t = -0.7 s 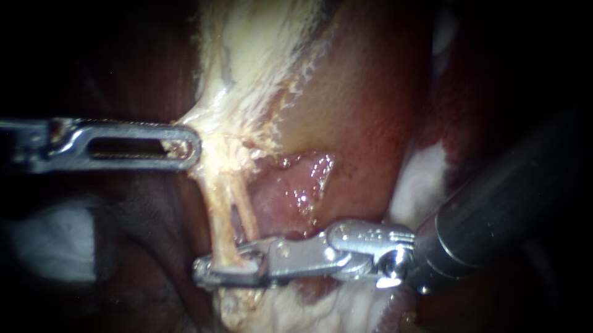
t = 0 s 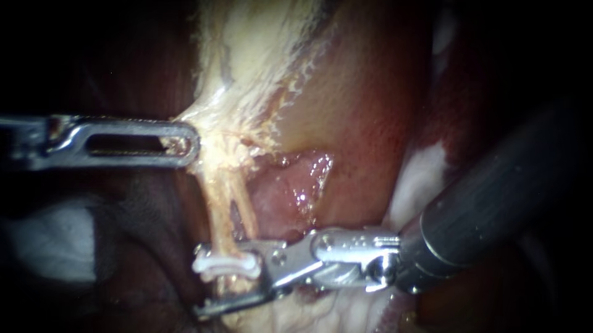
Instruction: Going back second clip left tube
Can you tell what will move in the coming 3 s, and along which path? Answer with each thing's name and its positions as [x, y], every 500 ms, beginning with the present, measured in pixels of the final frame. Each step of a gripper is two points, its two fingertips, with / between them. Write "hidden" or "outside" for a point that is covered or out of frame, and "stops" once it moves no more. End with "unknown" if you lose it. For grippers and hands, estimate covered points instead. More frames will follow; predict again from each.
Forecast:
white surgical clip: [227, 266] [222, 260] [229, 253] [230, 258] [230, 258] [241, 261] [256, 265]
pale gallbladder with tubes: [245, 98] [245, 98] [245, 100] [244, 100] [244, 100] [255, 102] [269, 105]
left gripper: [198, 145]/[196, 139] [199, 146]/[196, 140] [200, 150]/[197, 143] [197, 148]/[195, 142] [197, 148]/[195, 142] [219, 156]/[216, 149] [246, 166]/[244, 159]
right gripper: [196, 250]/[196, 314] [190, 245]/[194, 310] [191, 235]/[200, 298] [246, 237]/[253, 303] [313, 202]/[322, 275] [347, 180]/[356, 255] [373, 161]/[381, 238]

